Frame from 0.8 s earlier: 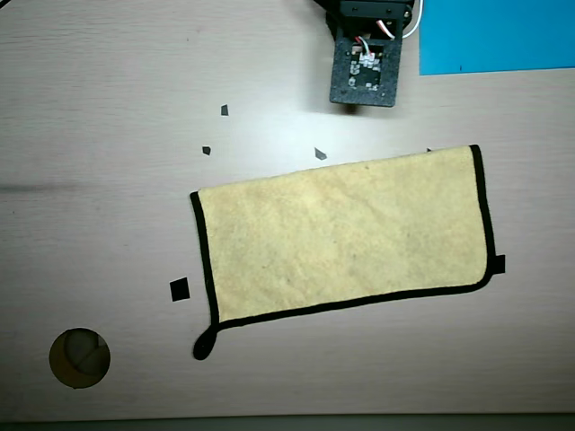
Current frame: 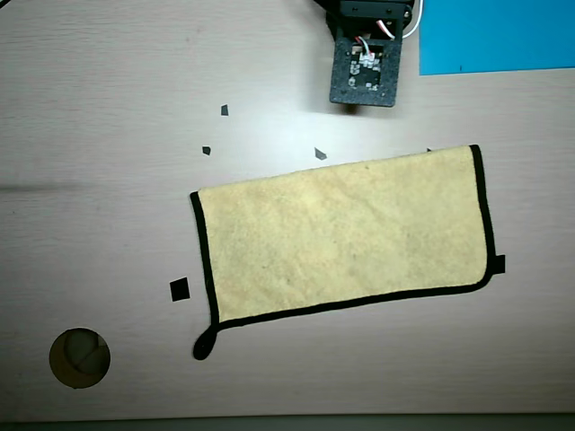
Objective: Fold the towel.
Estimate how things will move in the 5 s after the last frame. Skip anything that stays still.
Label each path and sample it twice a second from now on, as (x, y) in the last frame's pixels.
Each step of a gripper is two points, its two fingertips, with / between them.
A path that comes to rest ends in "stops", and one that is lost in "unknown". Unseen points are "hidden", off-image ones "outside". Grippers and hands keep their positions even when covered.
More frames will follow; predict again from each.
gripper: (348, 50)/(348, 50) (348, 50)/(348, 50) (348, 50)/(348, 50) (352, 50)/(352, 50) (333, 75)/(333, 75) (295, 101)/(297, 108) (253, 159)/(248, 184) (240, 191)/(235, 214) (233, 213)/(229, 229) (251, 222)/(250, 231) (246, 239)/(246, 239)

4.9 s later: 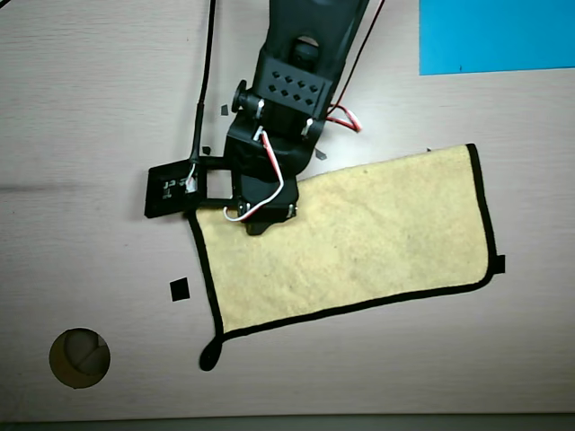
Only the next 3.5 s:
yellow towel with black trim: (345, 240) (366, 237) (389, 235) (410, 232) (416, 227) stops
gripper: (248, 230)/(248, 230) (283, 242)/(284, 242) (348, 244)/(349, 244) (439, 224)/(440, 224) (425, 197)/(425, 197) (422, 194)/(439, 189) (433, 160)/(465, 155) (393, 130)/(415, 140)

